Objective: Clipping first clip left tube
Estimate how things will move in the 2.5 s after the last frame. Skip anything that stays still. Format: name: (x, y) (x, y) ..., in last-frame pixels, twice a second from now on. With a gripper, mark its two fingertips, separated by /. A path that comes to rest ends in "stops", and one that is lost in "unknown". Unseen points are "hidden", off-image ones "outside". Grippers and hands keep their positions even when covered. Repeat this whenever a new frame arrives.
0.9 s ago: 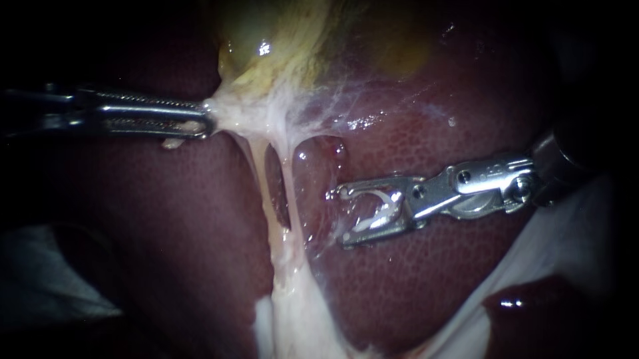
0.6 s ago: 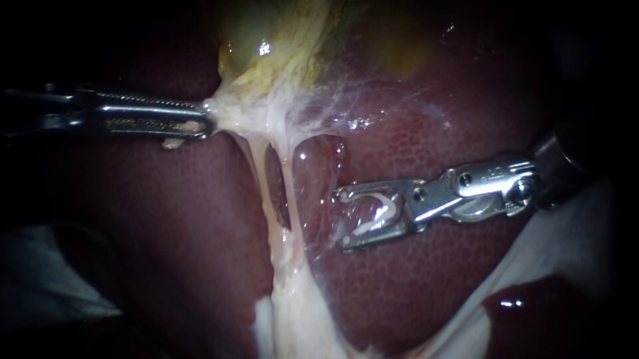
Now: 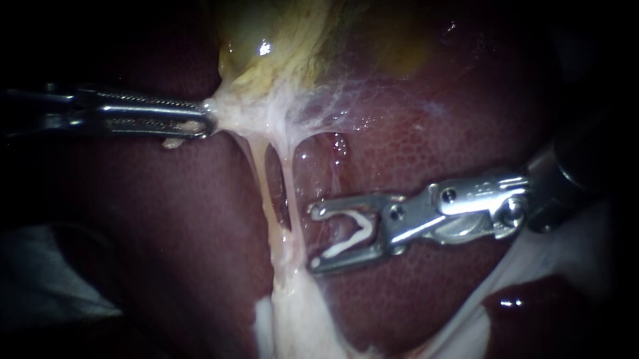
white surgical clip: (347, 232) (313, 234) (310, 233) (283, 241) (271, 255) (259, 269)
yellowish tissue tube: (268, 200) (268, 200) (270, 201) (267, 201) (263, 206) (259, 211)
right gripper: (312, 211)/(312, 266) (282, 213)/(277, 266) (283, 212)/(276, 262) (249, 218)/(249, 272) (236, 244)/(237, 279) (224, 270)/(225, 285)

